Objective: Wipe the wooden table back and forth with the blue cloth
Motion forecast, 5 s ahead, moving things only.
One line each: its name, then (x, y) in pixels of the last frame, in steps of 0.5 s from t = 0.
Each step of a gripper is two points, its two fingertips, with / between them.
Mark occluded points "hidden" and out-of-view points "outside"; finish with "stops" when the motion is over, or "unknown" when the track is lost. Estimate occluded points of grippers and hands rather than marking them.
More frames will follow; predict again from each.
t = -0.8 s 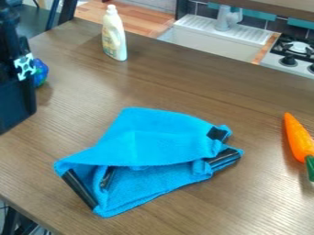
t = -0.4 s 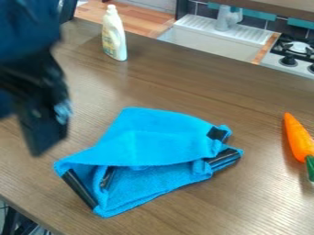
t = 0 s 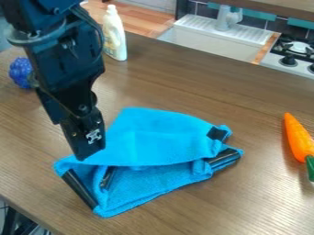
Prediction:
blue cloth: (146, 158) (146, 158) (147, 158) (158, 146) (173, 116) (166, 129) (158, 141) (142, 178) (170, 144) (179, 107) (171, 126)
black robot gripper: (80, 160)/(92, 155) (125, 158)/(137, 153) (158, 161)/(169, 157) (165, 156)/(175, 151) (176, 125)/(185, 120) (170, 139)/(180, 134) (164, 152)/(174, 147) (150, 190)/(161, 186) (176, 153)/(186, 148) (185, 115)/(193, 110) (178, 133)/(187, 128)

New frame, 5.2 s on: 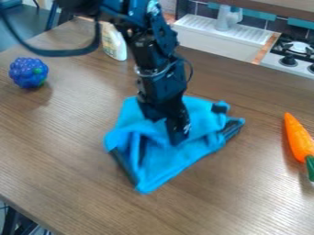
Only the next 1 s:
blue cloth: (167, 138) (147, 161) (142, 166)
black robot gripper: (174, 146)/(184, 141) (154, 169)/(165, 163) (146, 129)/(158, 124)

